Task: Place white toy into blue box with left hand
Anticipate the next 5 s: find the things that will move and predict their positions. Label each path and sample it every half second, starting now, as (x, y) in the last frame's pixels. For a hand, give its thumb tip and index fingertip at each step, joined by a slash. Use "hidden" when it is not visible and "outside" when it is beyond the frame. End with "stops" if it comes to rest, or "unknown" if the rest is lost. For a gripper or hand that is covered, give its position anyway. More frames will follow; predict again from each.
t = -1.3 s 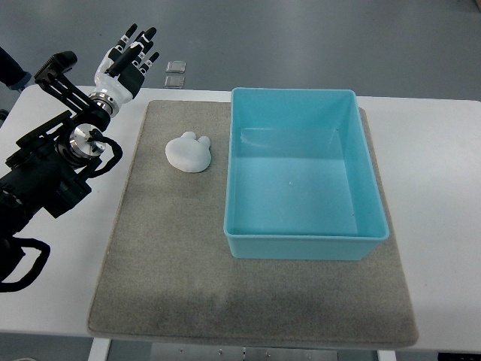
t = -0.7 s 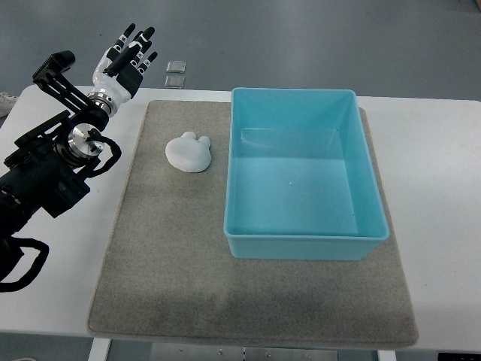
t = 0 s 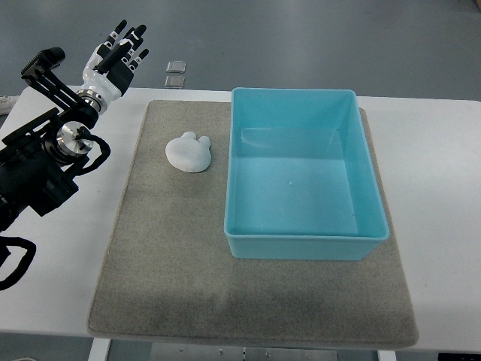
white plush toy: (188, 153) (188, 153) (188, 153) (188, 153) (188, 153) (188, 153) (187, 155) (185, 156) (189, 134) (207, 102) (248, 105)
black and white robot hand: (144, 27)/(125, 21) (186, 56)/(168, 25) (206, 120)/(215, 67) (183, 153)/(203, 104) (174, 168)/(204, 121) (175, 174)/(206, 129) (180, 173)/(205, 139) (185, 169)/(201, 145) (191, 142)/(200, 117) (210, 110)/(219, 83) (250, 114)/(261, 85)

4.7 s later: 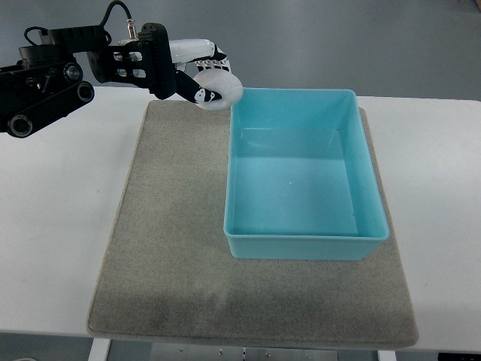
white plush toy: (217, 89) (267, 115) (280, 132) (282, 146) (277, 156) (271, 167) stops
black and white robot hand: (220, 97)/(229, 69) (269, 124)/(282, 96) (279, 145)/(299, 118) (267, 135)/(285, 102) (239, 107)/(251, 61) (211, 78)/(217, 21) (177, 33)/(160, 4) (157, 8)/(132, 0) (148, 0)/(129, 0) (169, 10)/(150, 0) (175, 22)/(156, 12)

